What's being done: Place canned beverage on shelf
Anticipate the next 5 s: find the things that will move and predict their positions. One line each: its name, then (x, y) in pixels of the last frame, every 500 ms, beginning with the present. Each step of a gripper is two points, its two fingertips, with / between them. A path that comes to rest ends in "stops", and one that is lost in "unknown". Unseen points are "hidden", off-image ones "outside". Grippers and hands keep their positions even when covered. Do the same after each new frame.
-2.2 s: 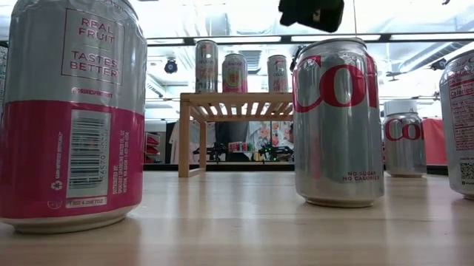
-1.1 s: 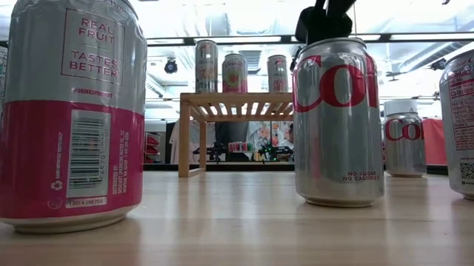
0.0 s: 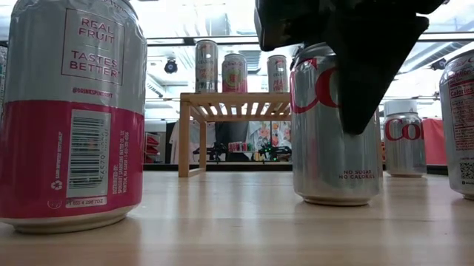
silver Diet Coke can: (336, 123) (333, 118) (321, 93) (268, 31) (274, 27) (293, 52) (297, 62) (304, 67) (310, 72) (310, 74) (312, 76)
robot's right gripper: (348, 109)/(326, 128) (339, 98)/(329, 123) (319, 72)/(323, 103) outside/(260, 27) (269, 27)/(282, 41) (291, 52)/(301, 60) (298, 62)/(303, 70) (305, 68)/(307, 77) (312, 76)/(314, 83) (310, 74)/(314, 83) (311, 79)/(318, 87)

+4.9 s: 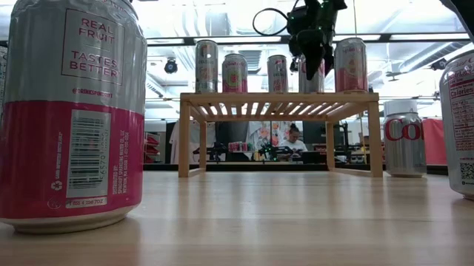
robot's right gripper: (310, 78)/(316, 86) (311, 80)/(318, 89) (308, 82)/(317, 90) (305, 80)/(315, 90) (302, 78)/(312, 88) (296, 56)/(306, 67) (310, 52)/(317, 57) (318, 71)/(319, 71) (317, 65)/(317, 65) (316, 61)/(316, 62) (318, 64)/(318, 64)

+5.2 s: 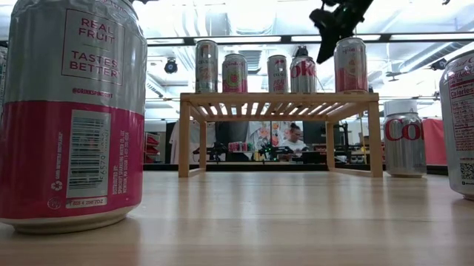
robot's right gripper: (319, 63)/(319, 63) (314, 19)/(314, 19) (311, 24)/(311, 24) (313, 64)/(313, 64) (315, 61)/(315, 61) (314, 61)/(314, 61) (312, 60)/(312, 60) (312, 58)/(312, 58) (306, 60)/(306, 60) (310, 60)/(310, 60) (310, 52)/(310, 52)

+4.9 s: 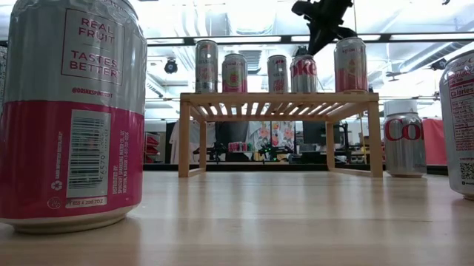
robot's left gripper: outside outside outside outside outside outside outside outside outside/(29, 6) outside/(32, 16) outside/(32, 29)
robot's right gripper: (310, 56)/(311, 57) (310, 51)/(310, 51) (308, 45)/(308, 45) (306, 28)/(306, 28) stops

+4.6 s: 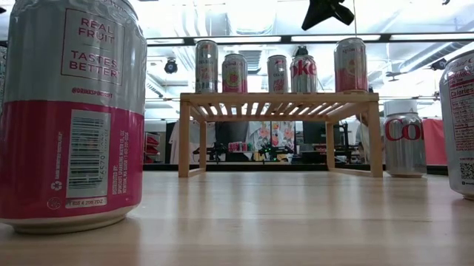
slim silver and green can: (2, 111) (2, 111) (2, 109) (3, 105) (4, 92) hidden (187, 26) (198, 17) (207, 15) (214, 14) (219, 13)
robot's left gripper: outside/(32, 18) outside/(32, 31) outside/(27, 36) outside/(38, 41) outside/(43, 58) (74, 15)/(105, 9) (171, 0)/outside outside outside outside outside
robot's right gripper: (304, 30)/(304, 30) (305, 30)/(305, 30) (308, 24)/(308, 24) (308, 24)/(308, 24) (308, 24)/(308, 24) (294, 9)/(294, 9) outside outside outside/(225, 8) outside/(211, 13) outside/(209, 10)

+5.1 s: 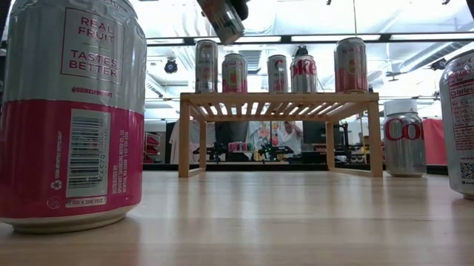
slim silver and green can: (220, 13) (242, 7) (264, 1) (272, 0) hidden hidden hidden hidden hidden hidden hidden
robot's right gripper: outside/(207, 10) outside/(207, 5) outside outside outside outside outside outside outside outside outside

